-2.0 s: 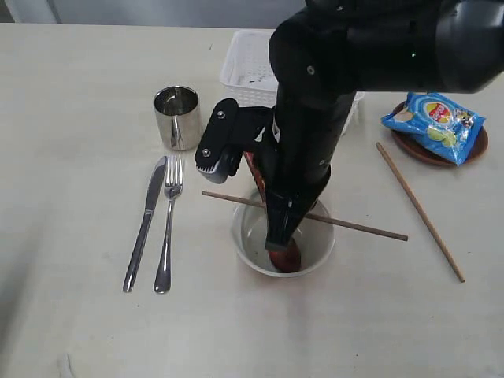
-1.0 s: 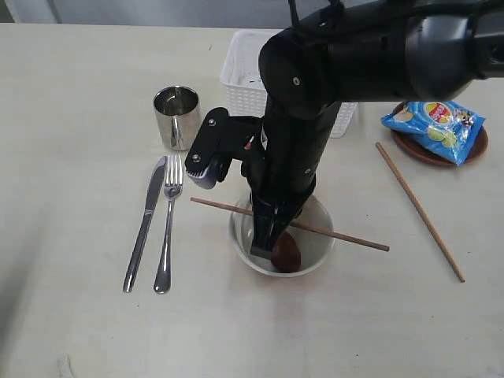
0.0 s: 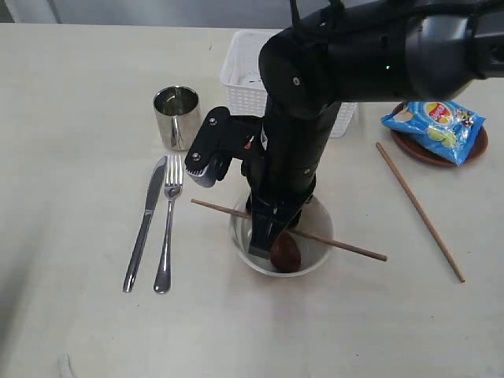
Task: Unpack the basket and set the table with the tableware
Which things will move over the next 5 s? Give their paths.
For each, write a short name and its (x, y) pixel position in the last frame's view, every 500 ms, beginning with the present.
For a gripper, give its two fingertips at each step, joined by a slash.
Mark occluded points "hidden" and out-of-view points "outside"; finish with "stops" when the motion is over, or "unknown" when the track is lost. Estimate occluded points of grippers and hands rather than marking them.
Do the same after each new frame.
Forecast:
wooden chopstick: (421, 212) (421, 212) (421, 212) (421, 212) (421, 212) (421, 212) (418, 212) (414, 204) (360, 164) (325, 189) (305, 196)
robot's right gripper: (267, 233)/(276, 206) (298, 200)/(310, 171) (408, 170)/(431, 156) (408, 176)/(436, 167) (403, 201)/(429, 191) (405, 214)/(430, 204) (413, 214)/(417, 212) (409, 200)/(414, 199) (348, 163)/(351, 159) (312, 186)/(314, 181) (297, 195)/(298, 190)

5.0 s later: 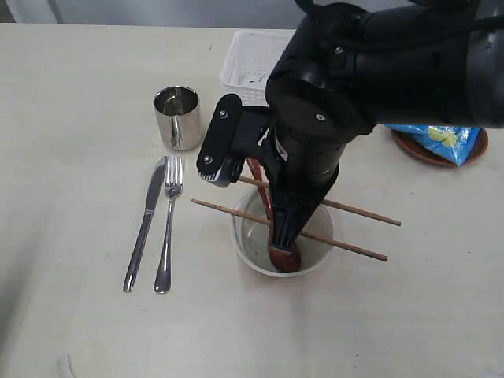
wooden chopstick: (303, 197) (293, 210) (292, 213) (292, 215) (291, 217) (291, 217) (291, 217) (291, 217) (291, 217) (291, 213) (292, 201)
robot's right gripper: (296, 195)/(297, 190) (286, 209)/(288, 204) (286, 213)/(287, 208) (286, 213)/(287, 208) (284, 222)/(291, 197) (285, 206)/(294, 180) (324, 172)/(340, 148) (287, 224)/(306, 187) (271, 232)/(282, 200) (271, 245)/(282, 215) (272, 249)/(282, 219)

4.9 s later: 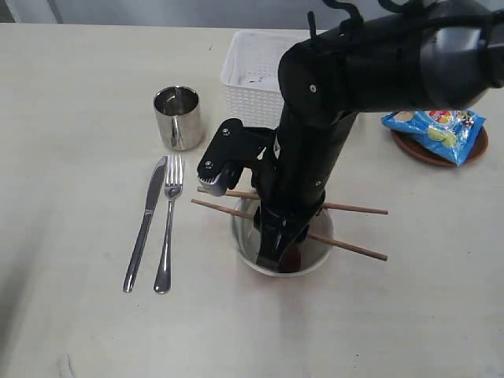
wooden chopstick: (292, 201) (292, 201) (292, 201) (293, 203) (293, 205) (293, 212) (292, 220) (291, 224) stops
robot's right gripper: (272, 249)/(282, 219) (270, 235)/(280, 205) (280, 225)/(292, 188) (273, 242)/(289, 187) (276, 253)/(290, 200) (279, 248)/(290, 210) (278, 247)/(288, 216) (277, 239)/(284, 219) (277, 239)/(284, 218) (274, 241)/(289, 197) (337, 174)/(337, 173)

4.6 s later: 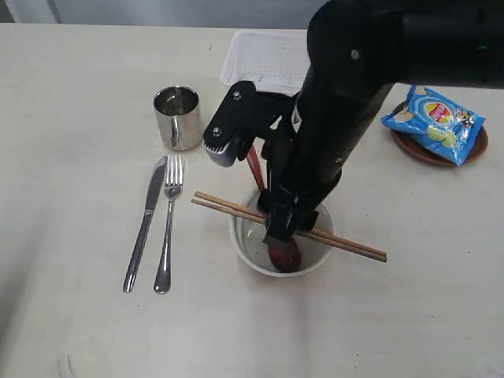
white plastic basket: (292, 83) (292, 83) (292, 83) (292, 83) (292, 83) (296, 75) (300, 66) (307, 55) (334, 45) (399, 56) (435, 68)
blue chip bag: (436, 125) (436, 125) (436, 125) (436, 125) (436, 125) (436, 125) (436, 125) (436, 125) (437, 126) (441, 134) (457, 155)
brown round plate: (439, 132) (439, 132) (439, 132) (439, 132) (439, 132) (439, 132) (439, 132) (439, 132) (439, 132) (443, 136) (459, 155)
robot's right gripper: (274, 232)/(291, 187) (351, 154)/(352, 154) (420, 94)/(421, 94) (386, 113)/(387, 113) (322, 76)/(348, 60) (303, 96)/(320, 73) (308, 95)/(310, 92) (310, 68)/(311, 66) (306, 62)/(307, 61) (378, 65)/(380, 64) (396, 71)/(398, 70)

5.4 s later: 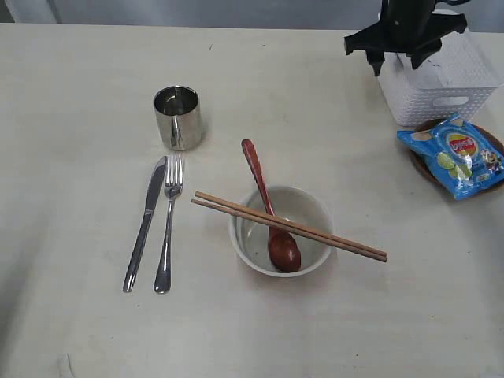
blue chip bag: (457, 155) (457, 155) (457, 155) (457, 155) (457, 155) (457, 155) (441, 153) (405, 150) (340, 146) (322, 144) (320, 144)
brown round plate: (459, 155) (459, 155) (459, 155) (459, 155) (459, 155) (459, 155) (445, 153) (411, 150) (348, 147) (330, 146) (328, 146)
robot's right gripper: (375, 71)/(413, 64) outside outside outside outside outside (500, 162)/(500, 162) (467, 156)/(468, 156) (403, 155)/(403, 155) (403, 173)/(403, 173) (380, 195)/(381, 195)

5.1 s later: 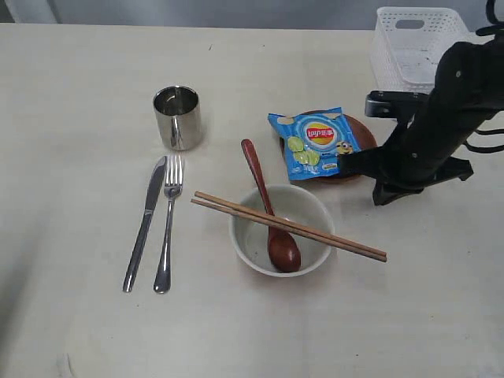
blue chip bag: (320, 144) (314, 137) (304, 121) (295, 104) (291, 98) stops
brown round plate: (328, 146) (323, 141) (314, 126) (305, 111) (302, 105) stops
robot's right gripper: (379, 200)/(379, 200) (354, 184)/(354, 184) (345, 177)/(345, 177) (322, 155)/(322, 155) (310, 147)/(311, 147) (335, 141)/(335, 141) (390, 163)/(390, 163) (470, 106)/(471, 106) outside outside outside

